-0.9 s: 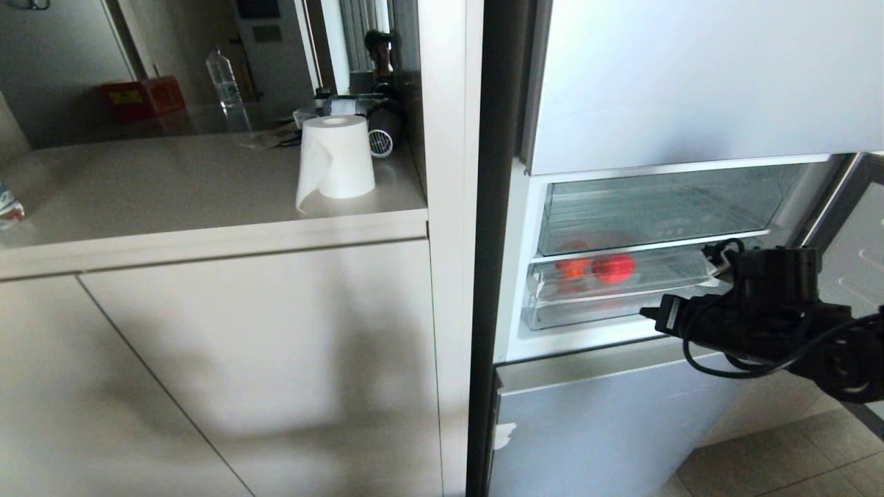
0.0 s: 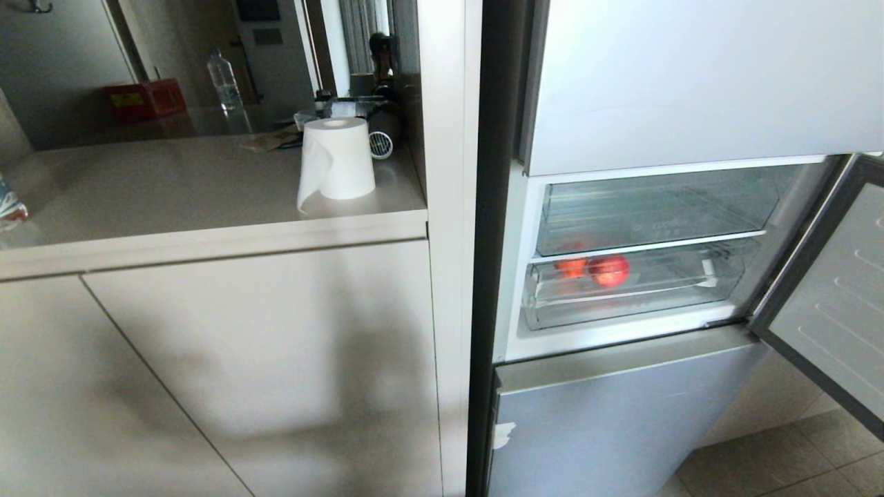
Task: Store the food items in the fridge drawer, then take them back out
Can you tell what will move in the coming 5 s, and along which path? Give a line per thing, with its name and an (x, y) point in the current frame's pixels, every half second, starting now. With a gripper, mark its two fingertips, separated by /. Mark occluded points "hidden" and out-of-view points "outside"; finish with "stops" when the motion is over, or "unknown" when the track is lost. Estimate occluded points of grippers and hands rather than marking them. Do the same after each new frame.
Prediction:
silver middle fridge door: (867, 298) (867, 298) (836, 289) (758, 272) (671, 246) (665, 244) (664, 244) (664, 244) (665, 246) (666, 250) (663, 272)

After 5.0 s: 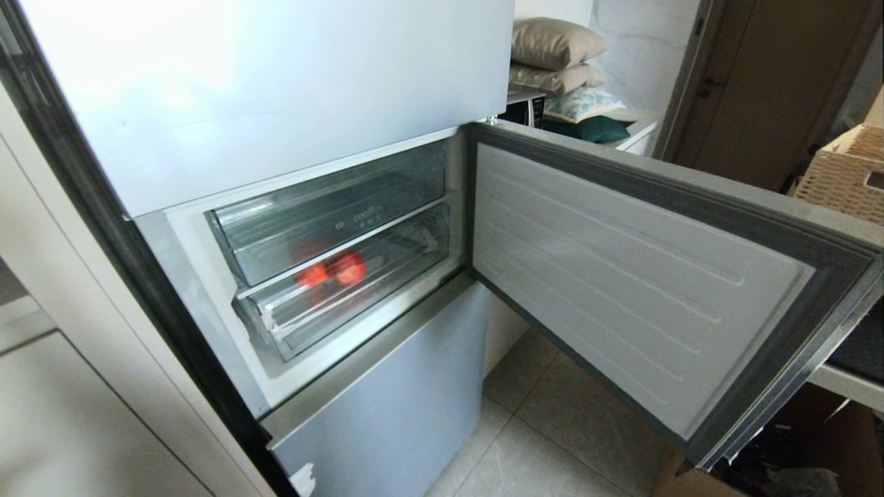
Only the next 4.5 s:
silver middle fridge door: (663, 272) (642, 298) (598, 316) (545, 320) (455, 312) (346, 283) (336, 275) stops
black robot gripper: outside outside (751, 257)/(756, 251) (605, 246)/(609, 240) (493, 226)/(498, 221) (474, 254)/(478, 249) (551, 273)/(555, 268) outside outside outside

